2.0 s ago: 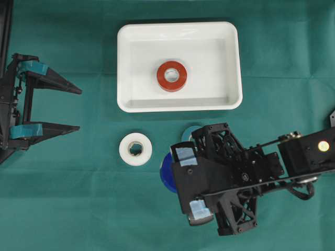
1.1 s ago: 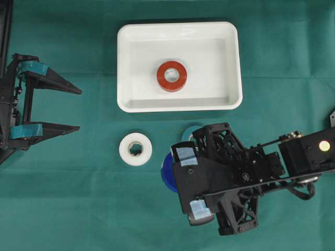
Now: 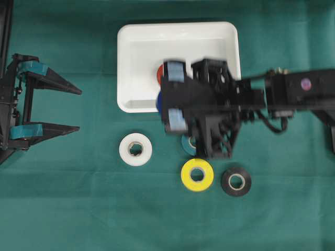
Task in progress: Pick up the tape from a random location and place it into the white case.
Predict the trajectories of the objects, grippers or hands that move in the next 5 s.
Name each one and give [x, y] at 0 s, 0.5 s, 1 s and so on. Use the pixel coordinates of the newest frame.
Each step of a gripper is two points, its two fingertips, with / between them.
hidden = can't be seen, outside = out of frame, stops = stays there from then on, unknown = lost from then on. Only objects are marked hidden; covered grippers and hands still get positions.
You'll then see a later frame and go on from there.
blue tape roll: [178, 102] [187, 42] [195, 16] [217, 19] [220, 20] [220, 20] [220, 20] [220, 22] [220, 26] [220, 30] [212, 48]
robot's right gripper: [177, 124]/[179, 107] [180, 50]/[185, 35] [183, 33]/[189, 18] [210, 35]/[216, 21] [211, 35]/[217, 21] [211, 35]/[217, 21] [211, 35]/[217, 21] [211, 35]/[217, 21] [211, 35]/[217, 21] [210, 44]/[217, 31] [202, 61]/[207, 49]

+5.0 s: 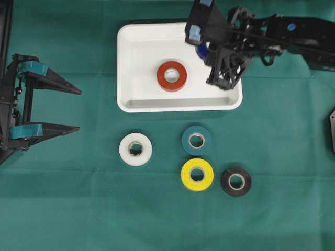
blue tape roll: [211, 49] [208, 64] [209, 66] [209, 71] stops
robot's right gripper: [202, 62]/[207, 50] [198, 77]/[203, 66] [199, 79]/[204, 67] [196, 86]/[207, 58] [202, 73]/[215, 43] [212, 61]/[227, 29] [201, 102]/[209, 66] [210, 112]/[215, 73] [253, 110]/[255, 69] [269, 120]/[270, 83] [273, 121]/[274, 84]

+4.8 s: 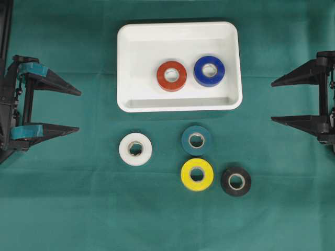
robot's left gripper: [81, 92]/[78, 133] [81, 91]/[78, 133] [81, 100]/[76, 142] [81, 108]/[73, 151] [81, 108]/[73, 151] [81, 108]/[73, 151] [97, 112]/[90, 154] [154, 110]/[150, 152] [208, 106]/[207, 148] [209, 110]/[210, 150] [210, 108]/[211, 148]

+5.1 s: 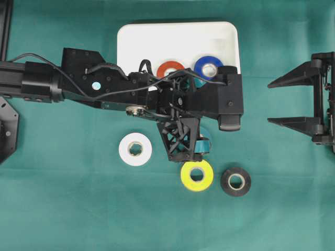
robot's left gripper: [210, 108]/[211, 148] [210, 108]/[211, 148] [209, 109]/[210, 148] [207, 114]/[208, 151] [200, 117]/[203, 150] [197, 115]/[200, 147] [195, 117]/[198, 148] [195, 129]/[195, 136] [194, 129]/[195, 136] [195, 127]/[195, 135] [199, 120]/[200, 129]

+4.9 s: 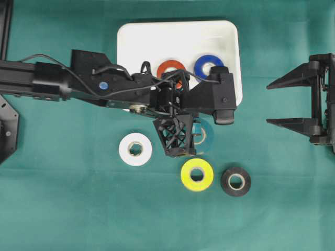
teal tape roll: [197, 136] [199, 135] [195, 136] [190, 136] [175, 137] [141, 128] [129, 106] [125, 76] [126, 47] [127, 47] [132, 53]
robot's left gripper: [199, 120]/[200, 128] [204, 118]/[205, 127] [204, 116]/[205, 125] [200, 117]/[200, 126] [181, 120]/[181, 130] [125, 123]/[125, 132] [122, 108]/[123, 117] [121, 51]/[124, 58] [123, 32]/[127, 39] [123, 32]/[127, 39] [127, 37]/[131, 44]

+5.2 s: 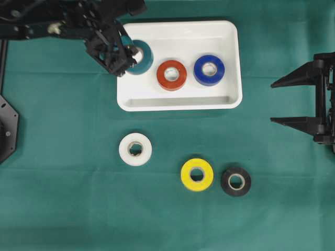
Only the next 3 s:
teal tape roll: [136, 57] [139, 68] [139, 69] [144, 74] stops
robot's left gripper: [132, 44]/[135, 50] [135, 56]/[138, 62] [134, 57]/[138, 63] [129, 48]/[144, 74] [126, 37]/[142, 66] [130, 43]/[144, 75] [145, 89]/[150, 127]

